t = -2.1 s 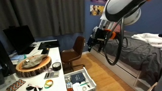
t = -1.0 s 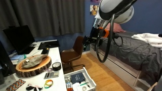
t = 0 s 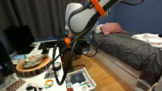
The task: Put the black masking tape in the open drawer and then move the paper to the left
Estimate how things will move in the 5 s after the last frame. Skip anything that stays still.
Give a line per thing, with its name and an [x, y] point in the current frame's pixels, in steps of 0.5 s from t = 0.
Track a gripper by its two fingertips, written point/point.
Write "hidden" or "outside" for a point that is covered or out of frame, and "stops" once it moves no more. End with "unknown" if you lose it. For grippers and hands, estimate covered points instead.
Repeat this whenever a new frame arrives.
black masking tape roll: [57, 66] [57, 66] [57, 66] [57, 66] [57, 66] [57, 66] [57, 66] [57, 66] [59, 65] [61, 64] [66, 64]
gripper: [76, 58]/[64, 58] [76, 58]/[64, 57] [76, 58]/[64, 58] [71, 61]/[61, 60] [66, 61]/[57, 59] [64, 62]/[56, 61] [63, 64]/[56, 63] [62, 66]/[57, 65] [61, 67]/[60, 66] [63, 64]/[62, 64] [70, 63]/[69, 63]

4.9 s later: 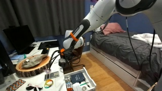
black masking tape roll: [63, 62] [75, 68] [86, 75] [85, 77] [84, 78] [84, 83] [85, 86] stops
gripper: [68, 63]/[67, 62] [81, 68]/[80, 68] [91, 75]/[90, 75] [89, 76]/[88, 76] [89, 78]/[88, 77] [89, 82]/[88, 82] [89, 85]/[88, 85] [89, 86]/[87, 86] [87, 83]/[81, 82] [84, 82]/[78, 82] [82, 84]/[80, 85]

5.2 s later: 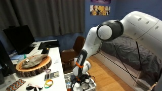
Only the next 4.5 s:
gripper: [81, 85]/[80, 85] [79, 83]/[79, 83] [80, 80]/[80, 80] [80, 81]/[80, 81] [80, 81]/[80, 81] [76, 83]/[76, 83] [76, 83]/[76, 83] [78, 83]/[78, 83] [79, 82]/[76, 84] [78, 78]/[72, 83]

